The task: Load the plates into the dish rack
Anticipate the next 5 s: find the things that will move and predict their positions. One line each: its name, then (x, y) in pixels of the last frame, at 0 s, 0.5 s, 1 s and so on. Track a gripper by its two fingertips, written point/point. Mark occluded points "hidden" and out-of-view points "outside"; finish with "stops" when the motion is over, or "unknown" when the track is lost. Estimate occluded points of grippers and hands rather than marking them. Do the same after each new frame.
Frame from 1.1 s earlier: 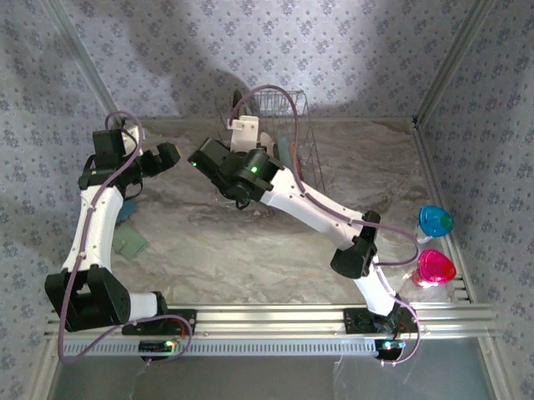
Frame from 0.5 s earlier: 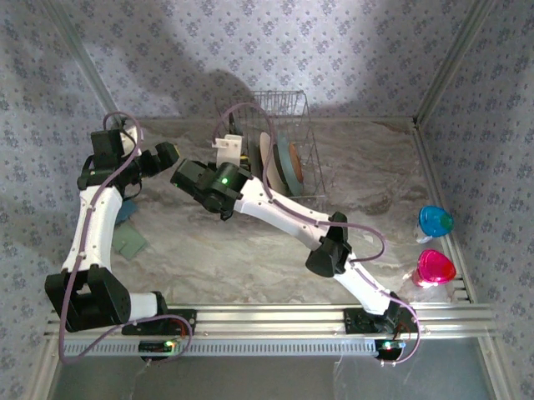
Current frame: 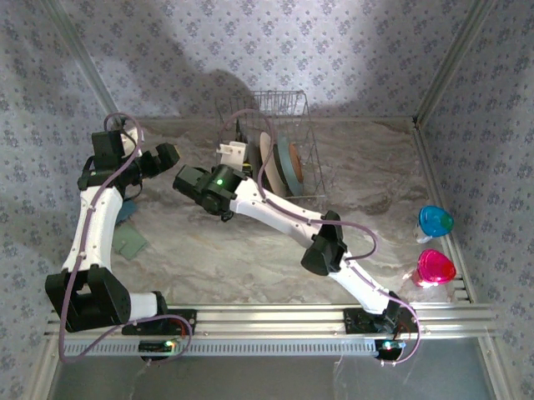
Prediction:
large black plate: (241, 155) (236, 158) (233, 158) (229, 160) (226, 164) (224, 167) stops
robot's right gripper: (244, 165)/(246, 165) (241, 167)/(243, 167) (237, 167)/(239, 167) (233, 169)/(235, 169) (224, 174)/(233, 174) (227, 180)/(238, 181) (224, 179)/(240, 181) (219, 172)/(239, 175) (226, 162)/(249, 166) (312, 160)/(347, 169) (367, 182)/(399, 194)

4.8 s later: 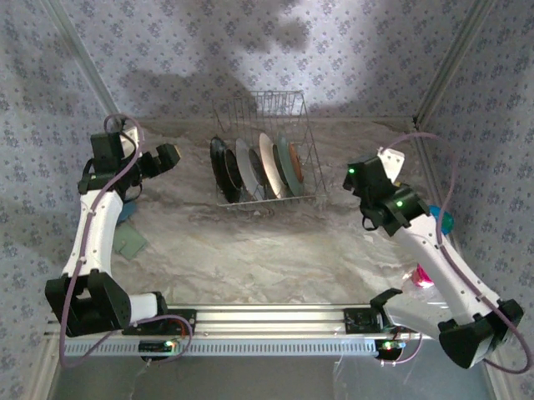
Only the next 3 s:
robot's left gripper: (151, 166)/(175, 154) (152, 171)/(181, 172) (150, 188)/(180, 188) (157, 197)/(184, 196) (155, 193)/(183, 192) stops
robot's right gripper: (358, 173)/(392, 186) (364, 182)/(394, 192) (358, 189)/(388, 193) (353, 192)/(381, 192) (350, 192)/(378, 191) stops

